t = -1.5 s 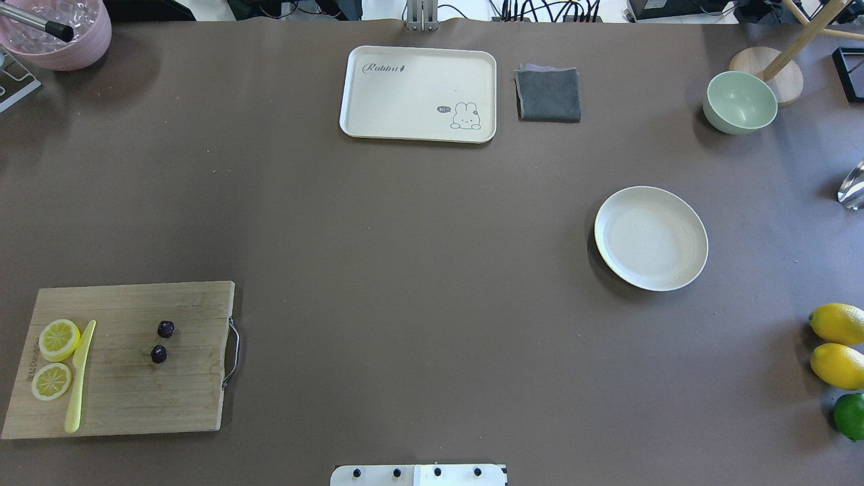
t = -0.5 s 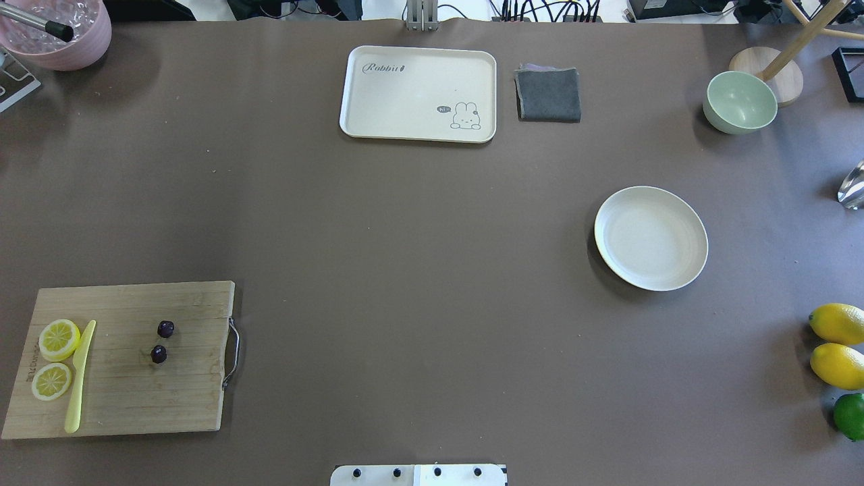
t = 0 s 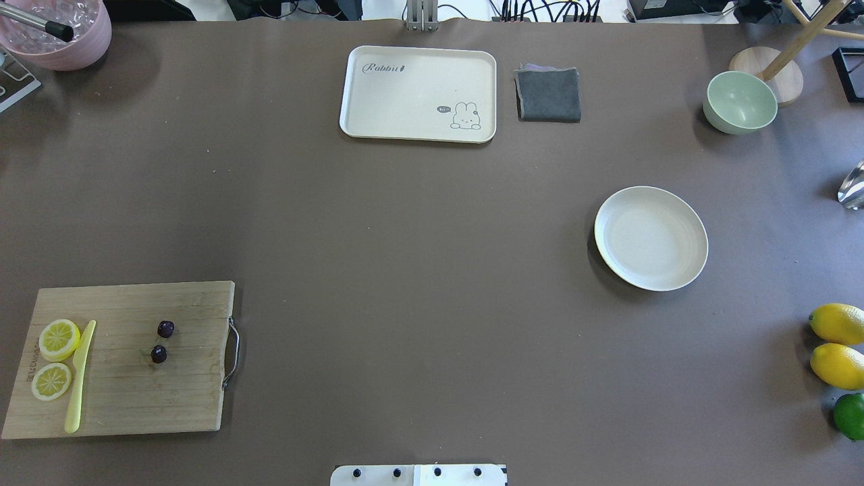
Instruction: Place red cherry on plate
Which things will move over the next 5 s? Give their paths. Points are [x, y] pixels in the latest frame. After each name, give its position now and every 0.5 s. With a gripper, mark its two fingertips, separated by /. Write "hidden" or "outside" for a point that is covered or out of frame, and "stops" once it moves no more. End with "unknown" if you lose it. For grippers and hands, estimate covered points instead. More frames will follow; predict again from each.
round cream plate: [651, 239] [651, 239] [651, 239] [651, 239] [651, 239] [651, 239] [651, 239] [651, 239] [632, 232] [605, 222] [564, 222]
robot's right gripper: outside outside outside outside outside outside [841, 199]/outside [727, 202]/[761, 190] [684, 218]/[718, 209] [670, 224]/[674, 223] [605, 208]/[608, 209]

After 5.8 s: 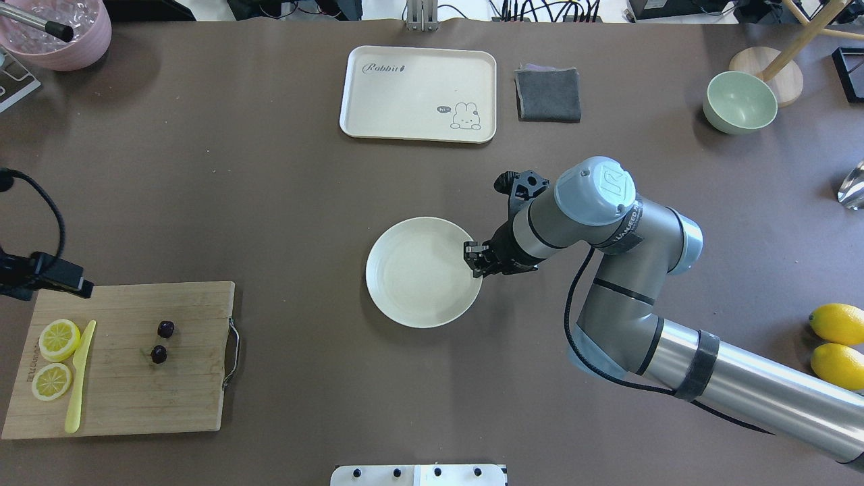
pair of dark red cherries: [162, 342] [162, 342] [162, 342] [162, 342] [162, 342] [163, 342] [165, 342] [185, 333] [271, 299] [355, 272] [404, 276]
robot's left gripper: [36, 294]/[91, 292] [96, 324]/[146, 325] [120, 333]/[166, 336] [133, 336]/[177, 340] [142, 341]/[181, 346] [149, 346]/[175, 349] [160, 348]/[167, 349] [174, 339]/[181, 340] [270, 296]/[276, 296] [353, 271]/[359, 270] [398, 280]/[403, 280]
robot's right gripper: [477, 273]/[479, 273] [471, 281]/[473, 281] [475, 280]/[477, 280] [475, 273]/[483, 274] [491, 250]/[533, 258] [521, 235]/[566, 244] [527, 231]/[572, 240] [543, 211]/[588, 222] [623, 182]/[666, 190] [696, 186]/[739, 190] [725, 193]/[768, 194]

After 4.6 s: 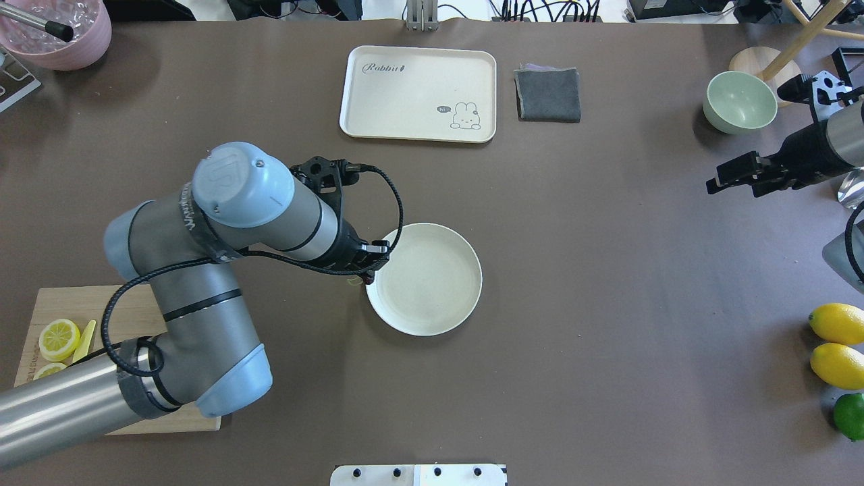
pair of dark red cherries: [370, 269] [410, 278] [431, 287] stops
robot's left gripper: [364, 271]/[370, 271] [405, 284]/[411, 284] [425, 291]/[430, 291] [415, 286]/[443, 285] [326, 252]/[379, 256] [161, 198]/[215, 214] outside/[1, 195] outside outside outside outside
robot's right gripper: [707, 189]/[750, 191] [729, 194]/[772, 195] [733, 197]/[776, 197] [733, 195]/[776, 195] [746, 182]/[790, 184] [799, 165]/[845, 160] [842, 154]/outside outside outside outside [863, 130]/outside

